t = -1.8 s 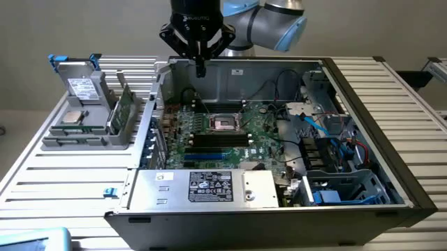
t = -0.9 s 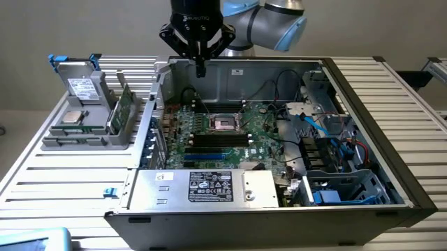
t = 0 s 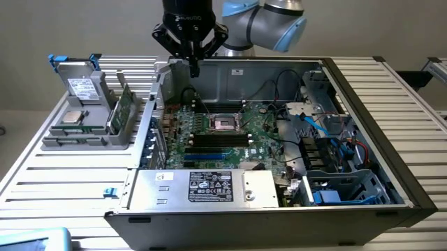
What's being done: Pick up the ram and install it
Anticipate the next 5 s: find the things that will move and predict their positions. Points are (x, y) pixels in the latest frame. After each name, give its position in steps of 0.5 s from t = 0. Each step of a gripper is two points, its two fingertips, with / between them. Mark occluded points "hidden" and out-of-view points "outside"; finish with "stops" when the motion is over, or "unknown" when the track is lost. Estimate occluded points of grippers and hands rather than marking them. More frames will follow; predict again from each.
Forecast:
black two-finger gripper: (193, 77)/(197, 77) (182, 77)/(186, 77) (171, 77)/(175, 77) (159, 77)/(163, 77) (148, 77)/(151, 77) (136, 77)/(139, 76) (124, 77)/(128, 76) (112, 77)/(116, 76) (100, 77)/(104, 76) (89, 77)/(92, 77) (77, 78)/(81, 77)

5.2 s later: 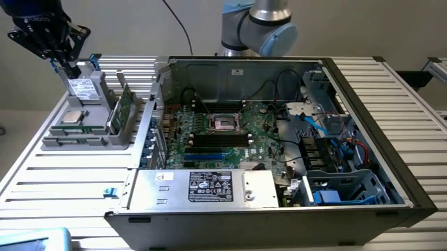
black two-finger gripper: (73, 78)/(76, 77) (62, 79)/(66, 78) (54, 78)/(58, 77) (47, 77)/(51, 76) stops

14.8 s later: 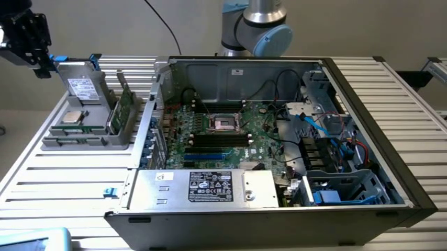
black two-finger gripper: (45, 78)/(52, 71) (45, 79)/(53, 70) (45, 82)/(54, 71) (47, 85)/(56, 75) (49, 89)/(58, 78) (50, 93)/(59, 82) (52, 97)/(60, 86) (54, 101)/(62, 90) (55, 105)/(63, 94) (57, 109)/(65, 97) (59, 112)/(67, 100)

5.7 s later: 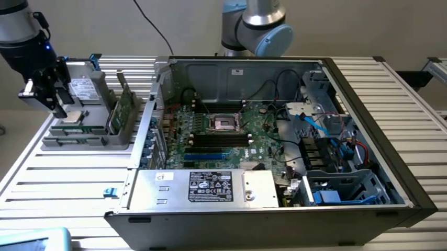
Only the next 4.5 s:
black two-finger gripper: (61, 117)/(70, 104) (63, 121)/(71, 107) (65, 124)/(73, 110) (67, 128)/(74, 114) (69, 131)/(75, 117) (70, 133)/(77, 120) (72, 137)/(79, 123) (74, 140)/(81, 127) (75, 142)/(83, 130) (76, 143)/(84, 132)

